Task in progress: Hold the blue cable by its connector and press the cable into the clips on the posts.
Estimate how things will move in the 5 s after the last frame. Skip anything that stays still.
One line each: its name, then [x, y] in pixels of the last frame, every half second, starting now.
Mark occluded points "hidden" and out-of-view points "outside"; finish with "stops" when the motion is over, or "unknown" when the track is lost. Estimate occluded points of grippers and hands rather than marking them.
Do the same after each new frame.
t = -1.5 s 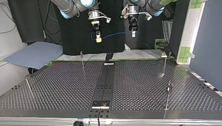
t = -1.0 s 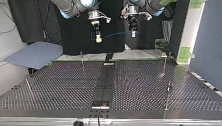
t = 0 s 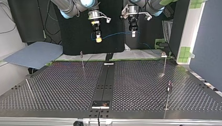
blue cable: [128, 33] [128, 33] [128, 33] [128, 33] [128, 33] [128, 33] [128, 33] [130, 33] [131, 33] [130, 36] [131, 40]
robot's left gripper: [134, 36] [134, 36] [134, 36] [134, 36] [134, 36] [134, 36] [134, 36] [131, 36] [131, 34] [130, 38] [133, 42]
robot's right gripper: [99, 40] [99, 40] [99, 40] [99, 40] [99, 40] [99, 40] [99, 40] [101, 39] [107, 37] [106, 37] [110, 45]

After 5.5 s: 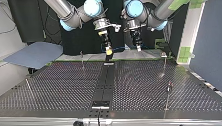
blue cable: [132, 47] [137, 53] [141, 57] [143, 58] [147, 61] [152, 66] [157, 70] [159, 74] [159, 76] [159, 80] [158, 83]
robot's left gripper: [139, 50] [147, 59] [160, 64] [166, 64] [170, 69] [177, 77] [186, 85] [188, 89] [188, 93] [186, 96] [185, 101]
robot's right gripper: [110, 51] [109, 58] [110, 61] [113, 66] [117, 70] [123, 73] [127, 77] [127, 80] [124, 81] [121, 84] [117, 88]

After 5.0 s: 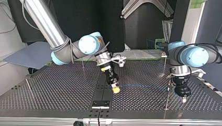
robot's left gripper: [185, 101] [185, 102] [186, 102] [186, 98] [182, 89] [175, 74] [179, 74] [173, 75] stops
robot's right gripper: [117, 88] [113, 98] [112, 98] [113, 97] [114, 96] [115, 95] [116, 95] [116, 94] [117, 94] stops

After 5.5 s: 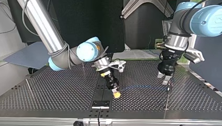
blue cable: [157, 84] [157, 84] [157, 84] [157, 84] [157, 84] [156, 83] [155, 80] [154, 78] [153, 76] [151, 74] [149, 72]
robot's left gripper: [163, 80] [160, 82] [157, 87] [158, 92] [159, 93] [161, 95] [159, 95] [152, 87] [139, 73] [128, 62] [125, 59]
robot's right gripper: [118, 93] [118, 92] [118, 92] [118, 92] [117, 92] [117, 92] [117, 92] [114, 86] [110, 80] [108, 74] [102, 68]

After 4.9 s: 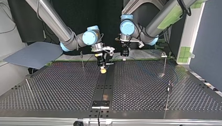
blue cable: [149, 72] [148, 71] [147, 70] [145, 68] [144, 67] [143, 65] [141, 65] [139, 64] [137, 63] [136, 63] [135, 64]
robot's left gripper: [124, 60] [125, 58] [121, 54] [118, 51] [113, 48] [109, 44] [104, 45] [98, 42] [96, 42] [93, 45] [91, 46]
robot's right gripper: [104, 70] [100, 60] [98, 50] [93, 42] [89, 41] [82, 38] [76, 42] [73, 47] [71, 48] [68, 52] [66, 55]

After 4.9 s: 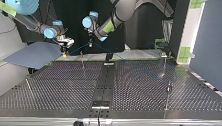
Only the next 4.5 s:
blue cable: [135, 64] [135, 62] [135, 61] [135, 63] [136, 62] [136, 62] [136, 63] [136, 65] [135, 66] [134, 69]
robot's left gripper: [91, 46] [90, 48] [86, 54] [88, 58] [89, 57] [90, 58] [90, 59] [91, 60] [92, 64] [94, 66]
robot's right gripper: [66, 55] [66, 55] [62, 57] [63, 58] [65, 58] [65, 59] [64, 60] [65, 61] [63, 63] [62, 65]

